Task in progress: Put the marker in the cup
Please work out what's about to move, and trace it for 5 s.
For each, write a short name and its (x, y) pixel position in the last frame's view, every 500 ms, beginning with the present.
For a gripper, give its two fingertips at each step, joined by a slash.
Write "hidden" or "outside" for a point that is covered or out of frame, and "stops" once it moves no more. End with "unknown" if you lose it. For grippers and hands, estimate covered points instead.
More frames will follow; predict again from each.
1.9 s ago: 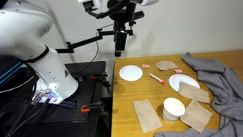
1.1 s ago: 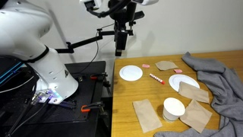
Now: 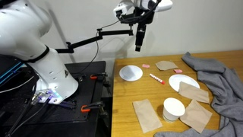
red and white marker: (157, 79) (157, 79) (157, 79) (157, 79) (157, 79) (157, 79) (157, 79) (157, 79) (157, 79) (157, 78) (161, 75)
gripper: (138, 51)/(140, 41) (143, 51)/(147, 42) (147, 55)/(153, 47) (149, 63)/(155, 55) (152, 71)/(157, 64) (154, 75)/(158, 68) (155, 79)/(159, 71) (157, 82)/(161, 75) (158, 84)/(160, 79) (160, 82)/(160, 80) (162, 76)/(163, 75)

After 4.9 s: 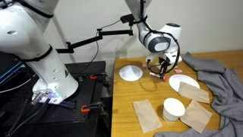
red and white marker: (159, 76) (168, 73) (177, 70) (185, 67) (192, 69) (198, 70) (205, 72) (213, 72) (202, 80) (191, 88) (190, 92)
gripper: (162, 78)/(163, 77) (163, 72)/(163, 70) (172, 67)/(171, 65) (192, 69)/(191, 67) (205, 70)/(205, 69) (204, 72)/(204, 70) (210, 73)/(211, 71) (216, 72)/(218, 70) (204, 77)/(207, 75) (191, 88)/(195, 86) (187, 97)/(191, 95)

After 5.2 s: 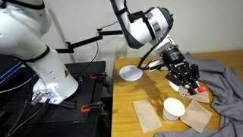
red and white marker: (193, 92) (190, 96) (185, 99) (181, 103) (182, 105) (182, 106) (179, 108) (177, 111) stops
gripper: (194, 94)/(198, 92) (191, 97)/(195, 96) (186, 100)/(190, 99) (181, 104)/(185, 103) (183, 106)/(187, 105) (182, 108)/(185, 107) (182, 108)/(185, 107) (180, 106)/(191, 103) (190, 88)/(210, 83) (186, 70)/(207, 64) (180, 58)/(204, 50)

